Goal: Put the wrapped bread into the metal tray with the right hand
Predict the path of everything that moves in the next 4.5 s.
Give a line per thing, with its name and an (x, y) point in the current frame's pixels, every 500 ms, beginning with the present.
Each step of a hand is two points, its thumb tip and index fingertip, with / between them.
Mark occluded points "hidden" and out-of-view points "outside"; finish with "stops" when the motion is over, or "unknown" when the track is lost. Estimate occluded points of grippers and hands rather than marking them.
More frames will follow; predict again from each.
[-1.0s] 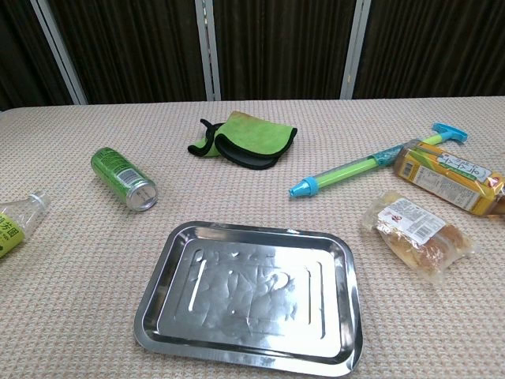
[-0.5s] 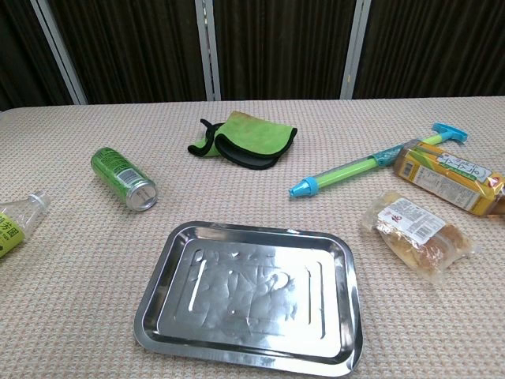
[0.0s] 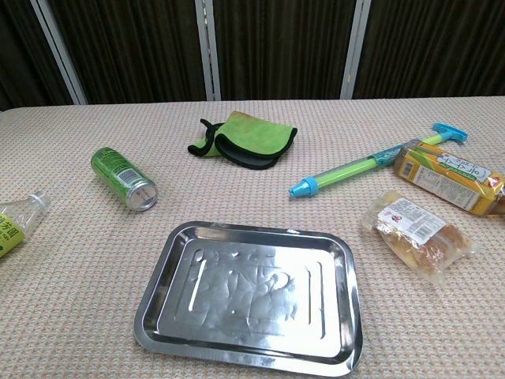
wrapped bread: (418, 235) (418, 235) (418, 235) (418, 235) (417, 236) (421, 239) (405, 231) (334, 228) (268, 259) (248, 280)
right robot hand: outside outside (503, 233)/(436, 135) (458, 261)/(382, 174) (433, 270)/(364, 199) (424, 270)/(369, 215) (394, 254)/(353, 205) (323, 254)/(279, 198) (273, 272)/(216, 204) (276, 270)/(200, 185)

